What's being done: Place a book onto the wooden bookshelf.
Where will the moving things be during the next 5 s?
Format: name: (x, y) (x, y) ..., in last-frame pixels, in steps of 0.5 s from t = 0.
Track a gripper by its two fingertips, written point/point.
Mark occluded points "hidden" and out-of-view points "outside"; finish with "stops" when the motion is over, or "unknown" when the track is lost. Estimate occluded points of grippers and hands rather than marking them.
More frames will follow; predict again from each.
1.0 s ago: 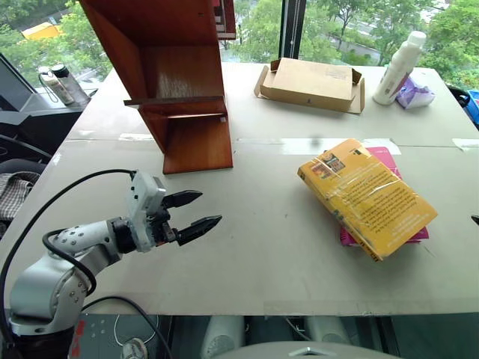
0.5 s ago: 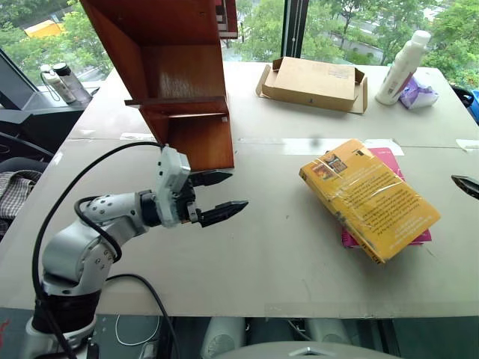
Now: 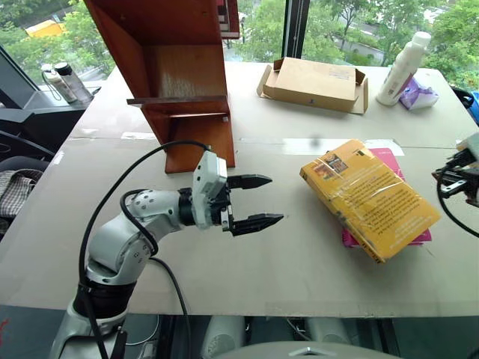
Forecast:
yellow book: (367, 197) (367, 197) (330, 194) (315, 196) (313, 194) (313, 194) (315, 194) (297, 164) (288, 73) (215, 19) (180, 70)
pink book: (380, 196) (380, 196) (336, 198) (323, 197) (323, 197) (323, 197) (323, 197) (324, 197) (326, 196) (326, 196) (315, 192)
left gripper: (272, 180)/(284, 216) (275, 194)/(285, 236) (266, 198)/(277, 238) (243, 188)/(257, 218) (216, 193)/(229, 203) (260, 196)/(266, 194) (281, 195)/(287, 188) (266, 172)/(272, 165) (250, 114)/(257, 106) (206, 7)/(210, 26) (180, 56)/(180, 78)
right gripper: (436, 173)/(432, 174) (412, 180)/(410, 189) (373, 194)/(372, 198) (389, 186)/(383, 192) (434, 178)/(420, 220) (431, 186)/(421, 234) (429, 194)/(418, 245) (422, 181)/(409, 228) (411, 137)/(397, 174) (402, 119)/(387, 154) (400, 123)/(385, 160)

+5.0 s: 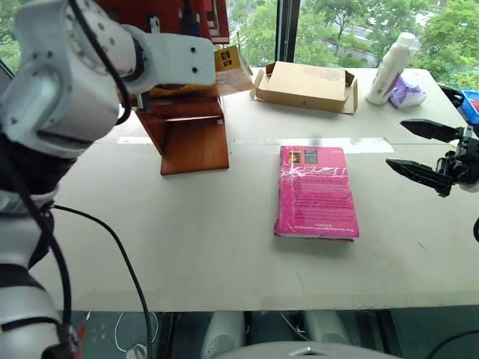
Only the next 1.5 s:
yellow book: (180, 70) (174, 80) (186, 83) (189, 84)
left gripper: (180, 56)/(180, 78) (163, 58)/(165, 90) (235, 86)/(250, 118) (232, 141)/(250, 160)
right gripper: (400, 123)/(385, 160) (399, 124)/(384, 163) (406, 117)/(390, 156) (420, 120)/(401, 160)

